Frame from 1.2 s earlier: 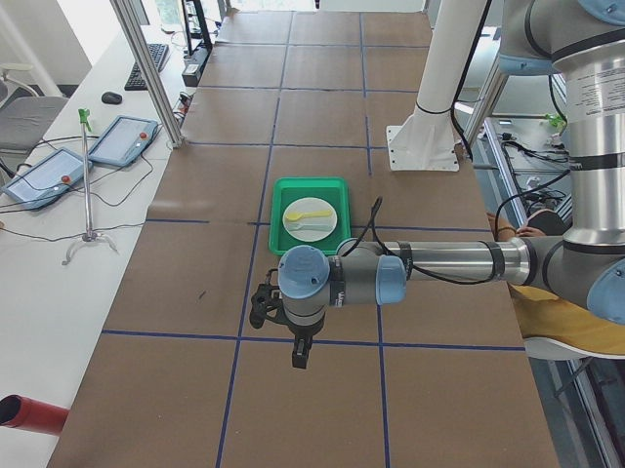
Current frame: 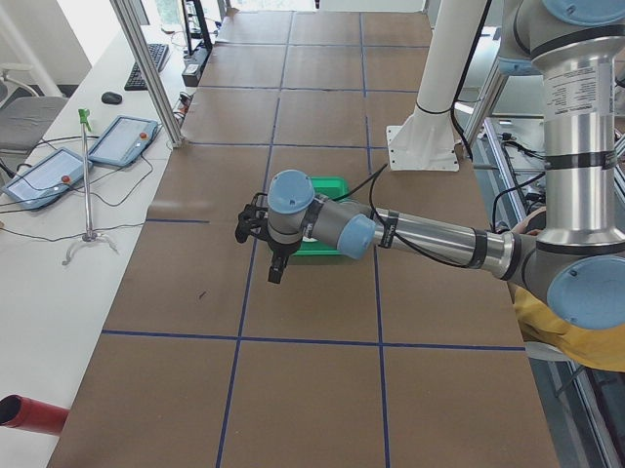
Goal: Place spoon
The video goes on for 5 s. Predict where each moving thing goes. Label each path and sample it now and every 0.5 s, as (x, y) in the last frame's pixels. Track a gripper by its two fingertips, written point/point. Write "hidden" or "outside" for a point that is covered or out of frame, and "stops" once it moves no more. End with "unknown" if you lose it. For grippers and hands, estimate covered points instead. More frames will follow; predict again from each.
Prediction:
yellow plastic spoon: hidden hidden (308, 214) (308, 214) (308, 214) (308, 214) (308, 214) (306, 208) (305, 198) stops
black robot gripper: (273, 284)/(275, 279) (286, 253)/(287, 248) (299, 222)/(299, 218) (305, 214)/(305, 210) (309, 217)/(309, 213) (310, 217)/(310, 214) (310, 217)/(310, 214) (308, 211)/(308, 208) (306, 202)/(306, 199) (298, 209)/(299, 205) (291, 215)/(291, 212)

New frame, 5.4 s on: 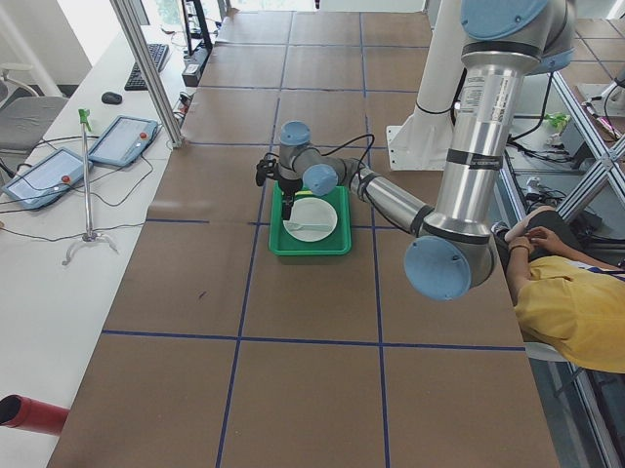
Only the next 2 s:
black robot gripper: (285, 220)/(286, 216) (273, 297)/(275, 292) (279, 327)/(281, 321) (288, 346)/(290, 340) (295, 362)/(297, 356)

